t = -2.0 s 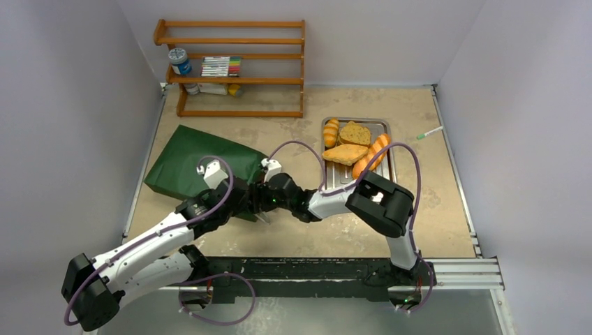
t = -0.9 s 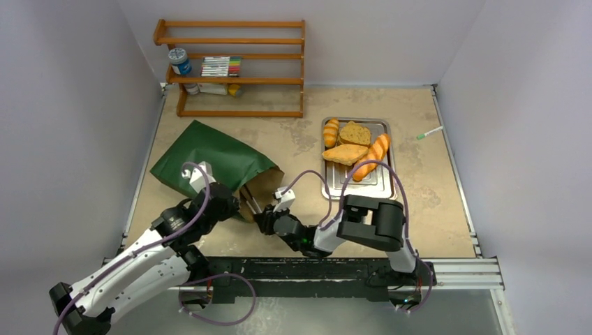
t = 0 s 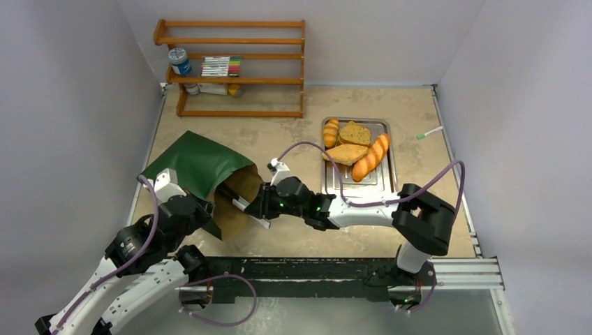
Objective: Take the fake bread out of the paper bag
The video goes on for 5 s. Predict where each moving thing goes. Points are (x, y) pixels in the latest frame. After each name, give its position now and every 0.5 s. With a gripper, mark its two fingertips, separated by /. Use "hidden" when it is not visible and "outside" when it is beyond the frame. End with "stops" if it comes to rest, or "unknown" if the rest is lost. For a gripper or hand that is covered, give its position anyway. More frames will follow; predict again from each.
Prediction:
green paper bag: (202, 183) (197, 185) (190, 188) (184, 190) (190, 189) (196, 187) (211, 190) (210, 193) (209, 193) (205, 189) (201, 187)
metal tongs: (242, 205) (231, 219) (223, 220) (217, 216) (226, 213) (234, 209) (248, 208) (241, 202) (240, 202) (247, 207) (263, 207)
robot's left gripper: (212, 203)/(213, 203) (207, 207)/(207, 206) (211, 203)/(211, 203) (214, 206)/(214, 205) (213, 200)/(214, 199) (227, 195)/(228, 195) (258, 202)/(259, 202) (258, 203)/(259, 203) (260, 202)/(260, 202) (247, 191)/(248, 191) (238, 191)/(239, 190)
robot's right gripper: (246, 210)/(251, 209) (236, 223)/(240, 222) (229, 231)/(233, 230) (221, 221)/(225, 222) (228, 222)/(231, 221) (226, 230)/(229, 230) (241, 229)/(244, 229) (234, 229)/(237, 230) (234, 231)/(235, 231) (242, 223)/(243, 223) (270, 217)/(272, 217)

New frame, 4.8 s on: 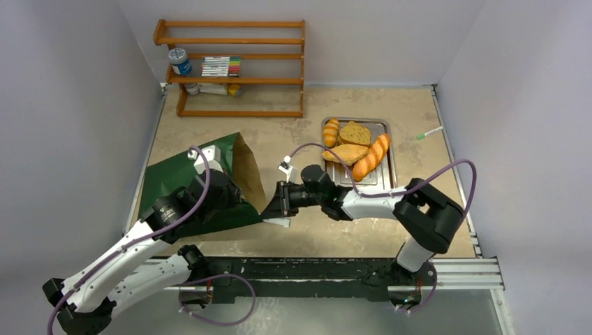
green paper bag: (202, 185) (201, 189) (203, 192) (218, 195) (227, 196) (225, 196) (224, 189) (222, 177) (220, 163) (219, 161) (215, 168)
metal tongs: (255, 214) (271, 200) (285, 189) (285, 199) (282, 205) (275, 205) (271, 193) (265, 169) (268, 163) (272, 167) (267, 183)
robot's left gripper: (240, 189)/(240, 189) (240, 197)/(241, 197) (244, 198)/(244, 198) (277, 200)/(282, 200) (256, 192)/(275, 187) (221, 208)/(245, 193) (218, 221)/(243, 204) (217, 230)/(243, 215) (211, 231)/(238, 216) (197, 216)/(221, 196) (181, 214)/(199, 189)
robot's right gripper: (261, 217)/(262, 217) (281, 204)/(283, 203) (296, 196)/(297, 196) (294, 207)/(296, 207) (292, 207)/(294, 207) (284, 208)/(285, 207) (275, 199)/(277, 198) (270, 176)/(272, 176) (283, 160)/(285, 160) (279, 176)/(281, 176) (275, 182)/(277, 182)

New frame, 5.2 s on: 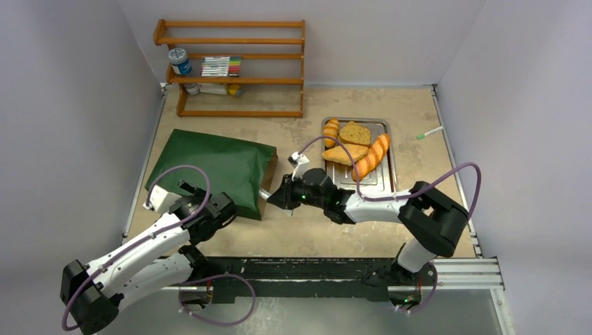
green paper bag: (212, 173) (214, 174) (216, 176) (216, 176) (216, 176) (216, 176) (216, 176) (217, 172) (219, 167) (214, 157) (208, 148)
metal tongs: (263, 193) (265, 197) (268, 200) (271, 197) (271, 196) (270, 195) (270, 197) (271, 197) (273, 197) (275, 199) (277, 201)
robot's left gripper: (176, 218)/(192, 192) (172, 220)/(187, 193) (179, 190)/(183, 161) (164, 192)/(172, 162) (159, 217)/(165, 187) (157, 208)/(159, 179) (158, 207)/(160, 181) (162, 185)/(162, 183) (164, 178)/(164, 178) (159, 163)/(159, 162) (153, 141)/(153, 140)
robot's right gripper: (269, 198)/(271, 197) (275, 205)/(276, 204) (276, 206)/(278, 205) (279, 203)/(280, 202) (277, 200)/(279, 199) (278, 200)/(280, 199) (278, 202)/(280, 202) (278, 202)/(280, 201) (280, 202)/(282, 202) (284, 206)/(286, 206) (285, 207)/(287, 206)

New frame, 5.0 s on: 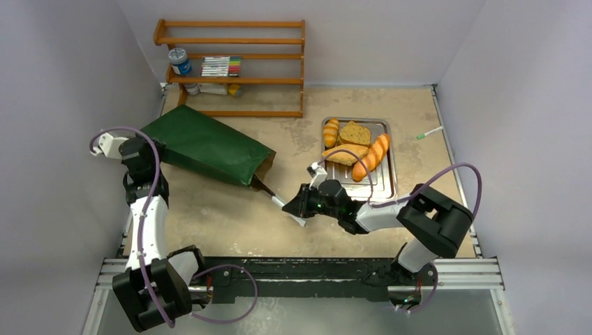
green paper bag: (207, 147) (206, 137) (205, 128) (207, 136) (208, 145) (205, 158) (206, 156) (209, 151) stops
metal tongs: (278, 201) (274, 202) (271, 201) (268, 199) (266, 196) (268, 194) (267, 196) (268, 199) stops
robot's left gripper: (153, 140)/(153, 139) (156, 121)/(156, 120) (159, 112)/(159, 112) (163, 113)/(163, 112) (174, 127)/(174, 126) (160, 150)/(160, 149) (158, 155)/(158, 154) (161, 149)/(161, 148) (160, 147)/(160, 146) (162, 151)/(162, 151) (163, 152)/(163, 152)
robot's right gripper: (285, 207)/(287, 206) (280, 209)/(282, 209) (277, 209)/(279, 208) (275, 206)/(277, 205) (272, 203)/(274, 203) (273, 202)/(275, 202) (275, 201)/(277, 201) (274, 209)/(276, 208) (280, 214)/(282, 213) (272, 209)/(277, 208) (273, 209)/(279, 208)

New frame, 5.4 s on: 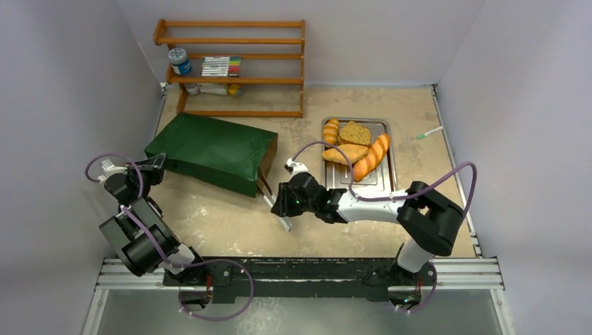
green paper bag: (214, 153) (213, 151) (212, 148) (210, 147) (210, 147) (209, 148) (209, 148) (207, 146) stops
metal tongs: (271, 202) (266, 197) (264, 191) (267, 187) (272, 185) (273, 182) (275, 181) (275, 173) (265, 159) (264, 160) (280, 172)
robot's left gripper: (164, 154)/(164, 154) (164, 154)/(164, 154) (166, 153)/(166, 152) (165, 157)/(165, 156) (164, 159)/(163, 157) (163, 161)/(163, 159) (162, 161)/(161, 159) (161, 161)/(161, 160) (161, 161)/(160, 160) (159, 163)/(158, 160) (155, 167)/(153, 160)
robot's right gripper: (273, 209)/(279, 208) (267, 204)/(273, 203) (265, 199)/(270, 198) (277, 195)/(281, 195) (281, 197)/(286, 196) (277, 191)/(282, 189) (280, 193)/(286, 191) (280, 181)/(287, 179) (270, 168)/(277, 165) (272, 168)/(273, 168) (290, 181)/(292, 180)

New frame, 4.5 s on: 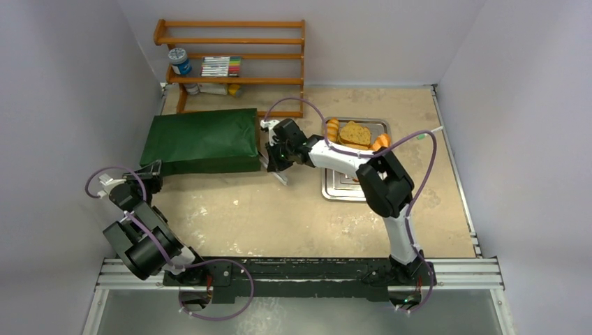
metal tongs: (264, 160) (280, 172) (296, 174) (312, 170) (330, 168) (341, 181) (347, 205) (349, 217) (348, 219) (348, 220) (352, 222)
dark brown bread piece: hidden hidden (273, 135) (288, 130) (317, 125) (332, 138) (335, 162) (337, 175) (338, 177) stops
robot's left gripper: (159, 163)/(159, 160) (155, 167)/(153, 160) (157, 174)/(150, 163) (165, 151)/(159, 139) (194, 109)/(200, 92) (227, 113)/(243, 101) (240, 127)/(261, 119) (243, 132)/(265, 125) stops
robot's right gripper: (272, 168)/(273, 167) (290, 181)/(291, 180) (303, 185)/(306, 184) (322, 187)/(325, 186) (331, 172)/(335, 172) (349, 201)/(353, 202) (350, 226)/(354, 226) (352, 232)/(356, 233) (349, 232)/(354, 234) (349, 233)/(355, 236) (352, 234)/(360, 238)

